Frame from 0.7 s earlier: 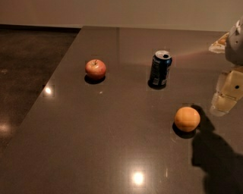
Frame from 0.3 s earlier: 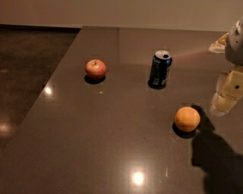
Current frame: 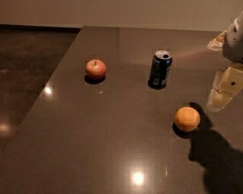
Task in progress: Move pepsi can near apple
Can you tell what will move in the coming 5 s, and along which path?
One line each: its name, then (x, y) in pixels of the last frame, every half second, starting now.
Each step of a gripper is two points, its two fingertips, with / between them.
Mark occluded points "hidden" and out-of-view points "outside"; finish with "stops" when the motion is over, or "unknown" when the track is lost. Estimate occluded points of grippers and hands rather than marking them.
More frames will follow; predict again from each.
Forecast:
blue pepsi can: (160, 69) (160, 69) (160, 69) (160, 69) (160, 69) (158, 69) (156, 68) (140, 67) (124, 67) (118, 68) (117, 69)
robot gripper: (211, 109)/(208, 47) (194, 98)/(197, 45) (181, 91)/(188, 44) (172, 85)/(180, 44) (164, 81)/(173, 44) (159, 77)/(165, 49) (153, 72)/(158, 54) (137, 71)/(141, 52) (120, 72)/(124, 53) (115, 73)/(118, 54) (113, 73)/(117, 54)

